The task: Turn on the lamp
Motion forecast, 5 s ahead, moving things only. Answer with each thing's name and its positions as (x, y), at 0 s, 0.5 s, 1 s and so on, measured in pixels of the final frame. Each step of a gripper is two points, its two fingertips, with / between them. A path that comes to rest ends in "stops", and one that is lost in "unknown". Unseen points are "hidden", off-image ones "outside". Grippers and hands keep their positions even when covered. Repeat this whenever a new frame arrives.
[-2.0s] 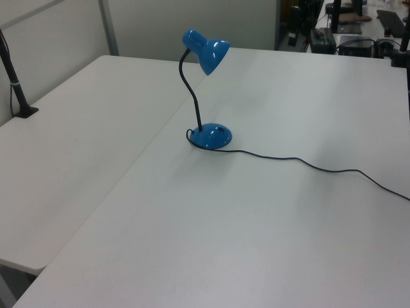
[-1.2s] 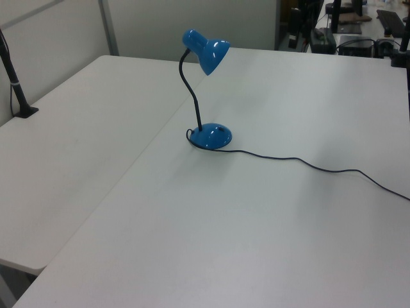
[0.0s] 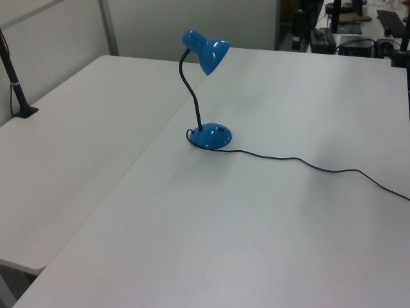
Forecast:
gripper: (305, 38)/(296, 49) (308, 40)/(310, 52) (307, 66)/(307, 68) (286, 91)/(286, 91) (260, 101)/(260, 101) (240, 107)/(240, 107) (218, 107)/(218, 107) (213, 119)/(212, 120) (214, 126)/(214, 126) (219, 127)/(218, 127) (220, 127)/(219, 127)

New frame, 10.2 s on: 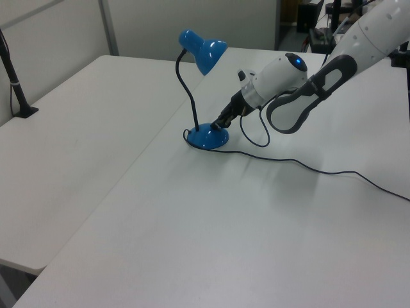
gripper: (213, 127)/(213, 128) (213, 127)/(213, 128) (215, 127)/(215, 127) (219, 125)/(218, 125) (220, 123)/(220, 123) (221, 125)/(221, 125) (221, 125)/(221, 125) (220, 128)/(220, 128) stops

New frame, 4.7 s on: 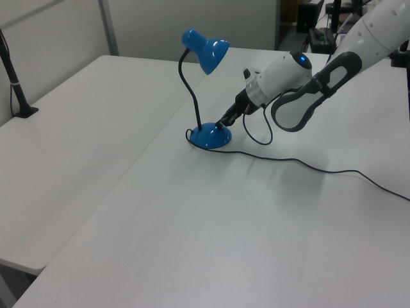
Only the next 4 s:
gripper: (217, 126)/(217, 126) (217, 127)/(217, 127) (218, 122)/(218, 123) (235, 118)/(235, 119) (279, 95)/(275, 105) (317, 40)/(309, 50) (311, 28)/(302, 40) (306, 30)/(297, 41) (306, 30)/(296, 42)

